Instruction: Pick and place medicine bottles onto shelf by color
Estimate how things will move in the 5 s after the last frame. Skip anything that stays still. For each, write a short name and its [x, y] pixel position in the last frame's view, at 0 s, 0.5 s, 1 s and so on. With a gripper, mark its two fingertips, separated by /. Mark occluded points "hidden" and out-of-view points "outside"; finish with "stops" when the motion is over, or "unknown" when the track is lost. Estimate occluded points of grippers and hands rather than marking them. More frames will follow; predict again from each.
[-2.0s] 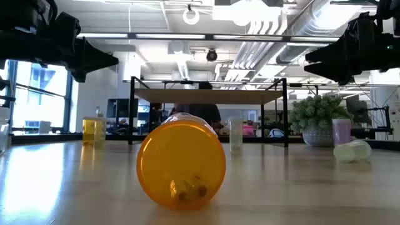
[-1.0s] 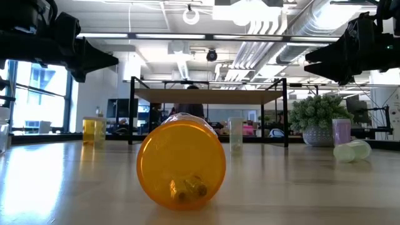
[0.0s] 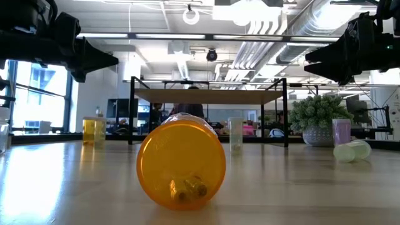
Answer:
robot's left gripper: [119, 62]/[119, 62] [119, 62]/[119, 62] [119, 61]/[119, 61] [119, 62]/[119, 59] [118, 66]/[120, 59] [121, 38]/[121, 29] [121, 48]/[124, 40] [109, 84]/[115, 78] [105, 98]/[114, 96] [100, 114]/[110, 115] [99, 124]/[109, 125]

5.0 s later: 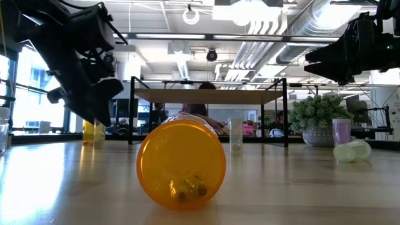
pale green medicine bottle: [99, 134] [99, 134] [107, 124] [139, 86] [157, 51] [152, 51] [158, 67] [164, 84] [163, 84] stops
robot's left gripper: [99, 124]/[109, 125] [100, 126]/[106, 127] [106, 122]/[111, 122] [141, 80]/[145, 79] [156, 46]/[160, 45] [151, 48]/[155, 47] [162, 72]/[166, 71] [164, 83]/[168, 83] [163, 83]/[167, 83] stops

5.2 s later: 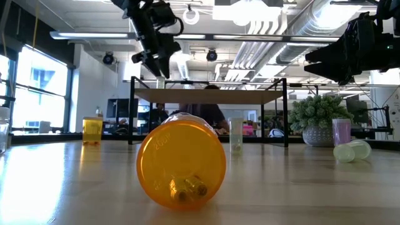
robot's left gripper: [160, 79]/[167, 78] [169, 57]/[174, 53] [176, 47]/[178, 40] [173, 60]/[173, 50] [159, 59]/[155, 46] [158, 66]/[156, 56] [161, 69]/[160, 61] [163, 71]/[162, 63] stops
robot's right gripper: [305, 59]/[303, 70] [305, 59]/[303, 70] [305, 59]/[303, 70] [305, 59]/[303, 70] [305, 59]/[303, 70] [304, 55]/[303, 68] [304, 47]/[305, 61] [311, 52]/[313, 64] [339, 85]/[339, 98] [325, 78]/[329, 89] [336, 107]/[342, 112]

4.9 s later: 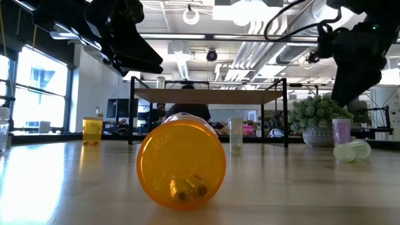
pink medicine bottle: [342, 134] [342, 134] [342, 134] [331, 124] [298, 93] [260, 47] [250, 47] [250, 64] [249, 81] [250, 86] [251, 86]
robot's right gripper: [334, 102]/[340, 108] [338, 121]/[343, 122] [338, 131]/[342, 130] [339, 131]/[341, 130] [306, 94]/[309, 97] [251, 33]/[254, 37] [253, 43]/[257, 44] [245, 73]/[249, 74] [246, 80]/[250, 81] [246, 84]/[250, 84] [249, 84]/[253, 85]

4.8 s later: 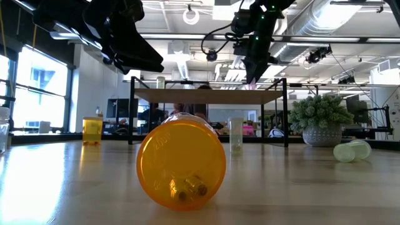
robot's left gripper: [163, 69]/[163, 62] [163, 69]/[162, 62] [163, 69]/[162, 62] [163, 69]/[162, 62] [163, 69]/[162, 62] [163, 70]/[163, 63] [160, 76]/[160, 66] [134, 72]/[129, 58] [95, 48]/[85, 27] [70, 16]/outside [29, 62]/[3, 45]
robot's right gripper: [248, 84]/[252, 85] [249, 84]/[253, 85] [247, 84]/[255, 85] [249, 75]/[256, 76] [245, 44]/[253, 47] [250, 28]/[256, 34] [255, 10]/[258, 17] [261, 39]/[265, 44] [271, 52]/[276, 57] [270, 49]/[277, 55] [269, 48]/[276, 55]

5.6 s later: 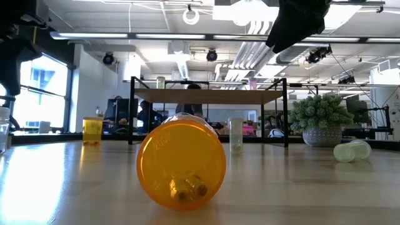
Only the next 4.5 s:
clear bottle with white cap: [1, 131] [1, 131] [1, 131] [2, 130] [51, 94] [142, 63] [159, 51] [174, 65] [187, 78] [191, 86]
robot's left gripper: [15, 93]/outside [11, 106]/outside [6, 118]/outside [3, 119]/outside [58, 89]/[49, 86] [141, 60]/[141, 58] [158, 47]/[160, 46] [174, 47]/[177, 45] [186, 78]/[189, 77] [188, 83]/[191, 82]
robot's right gripper: [268, 47]/[274, 53] [268, 47]/[274, 53] [267, 46]/[273, 53] [267, 46]/[273, 53] [267, 46]/[273, 53] [265, 45]/[273, 53] [258, 41]/[266, 48] [255, 49]/[264, 54] [257, 51]/[266, 56] [258, 51]/[267, 56]

